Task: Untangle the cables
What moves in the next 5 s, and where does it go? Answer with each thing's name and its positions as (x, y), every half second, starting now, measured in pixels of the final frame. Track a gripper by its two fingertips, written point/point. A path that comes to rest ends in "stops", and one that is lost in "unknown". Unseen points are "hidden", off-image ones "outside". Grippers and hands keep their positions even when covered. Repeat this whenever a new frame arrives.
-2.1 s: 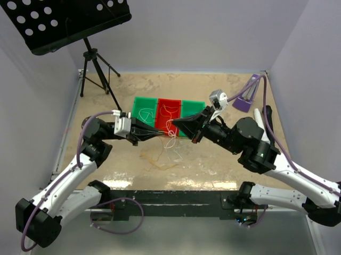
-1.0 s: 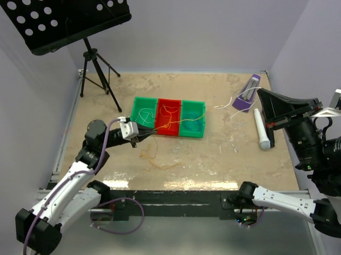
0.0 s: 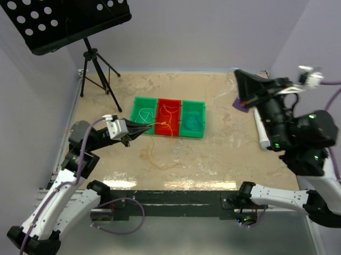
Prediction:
white cable: (226, 101) (172, 99) (155, 96) (151, 92) (159, 85) (166, 97) (166, 69) (165, 59) (151, 83) (148, 92) (139, 88)
yellow cable: (159, 132) (140, 126) (134, 128) (135, 128) (135, 129) (135, 129) (135, 130) stops
robot's left gripper: (151, 126)/(151, 126) (126, 121)/(126, 121) (122, 120)/(122, 120) (124, 121)/(124, 121) (124, 122)/(124, 122) (124, 122)/(124, 122) stops
robot's right gripper: (235, 69)/(235, 69) (171, 54)/(171, 54) (138, 62)/(138, 62) (141, 45)/(141, 45) (158, 28)/(158, 28) (173, 59)/(173, 59) (184, 27)/(184, 27) (172, 17)/(172, 17) (153, 37)/(153, 37) (138, 51)/(138, 51) (136, 42)/(136, 42)

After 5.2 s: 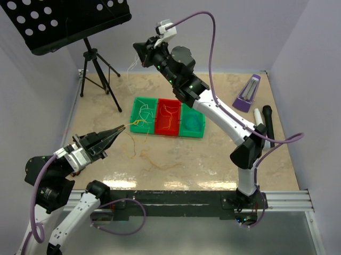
white cable: (136, 86) (137, 101) (139, 107) (140, 114) (141, 119) (141, 119) (143, 117) (145, 116) stops
yellow cable: (135, 132) (135, 133) (135, 133) (135, 132) (134, 130) (134, 130) (133, 129) (139, 121) (160, 111) (171, 105) (175, 104)
robot's left gripper: (124, 125)/(124, 125) (124, 125)/(124, 125) (123, 125)/(123, 125) (123, 125)/(123, 125) (121, 123)/(121, 123) (121, 123)/(121, 123) (121, 123)/(121, 123) (128, 112)/(128, 112) (156, 94)/(156, 94) (167, 85)/(167, 85) (173, 85)/(173, 85)
robot's right gripper: (135, 44)/(135, 44) (131, 65)/(131, 65) (134, 75)/(134, 75) (143, 96)/(143, 96) (143, 107)/(143, 107) (143, 94)/(143, 94) (143, 104)/(151, 103) (153, 70)/(164, 71) (197, 83)/(207, 86) (209, 84)/(219, 89) (212, 82)/(222, 88)

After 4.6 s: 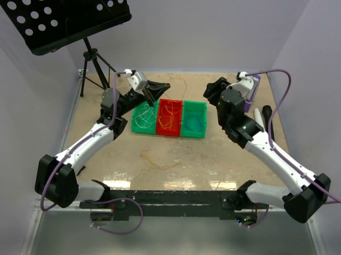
yellow cable: (172, 105) (175, 104) (171, 109) (170, 111) (170, 115) stops
orange-yellow cable: (158, 163) (158, 163) (158, 163) (158, 163) (158, 163) (158, 163) (158, 163) (158, 163) (159, 163) (156, 154) (164, 131)
robot's left gripper: (169, 85)/(169, 85) (173, 85)/(173, 85) (169, 91)/(169, 91) (167, 98)/(167, 98) (168, 107)/(168, 107) (170, 102)/(171, 113) (169, 95)/(172, 113) (159, 132)/(152, 150) (154, 156)/(144, 166) (152, 156)/(152, 156) (169, 120)/(169, 120)
robot's right gripper: (209, 84)/(219, 89) (214, 81)/(224, 87) (220, 78)/(229, 84) (217, 79)/(227, 84) (215, 79)/(225, 85) (217, 79)/(226, 84) (215, 80)/(224, 85) (210, 85)/(220, 89) (213, 84)/(222, 89) stops

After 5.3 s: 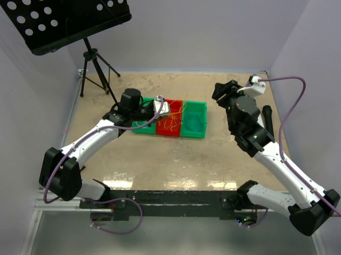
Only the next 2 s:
orange-yellow cable: (170, 114) (166, 118) (169, 118) stops
robot's left gripper: (167, 117)/(167, 117) (164, 121)/(164, 121) (170, 115)/(170, 115) (168, 117)/(168, 117) (164, 108)/(171, 122)

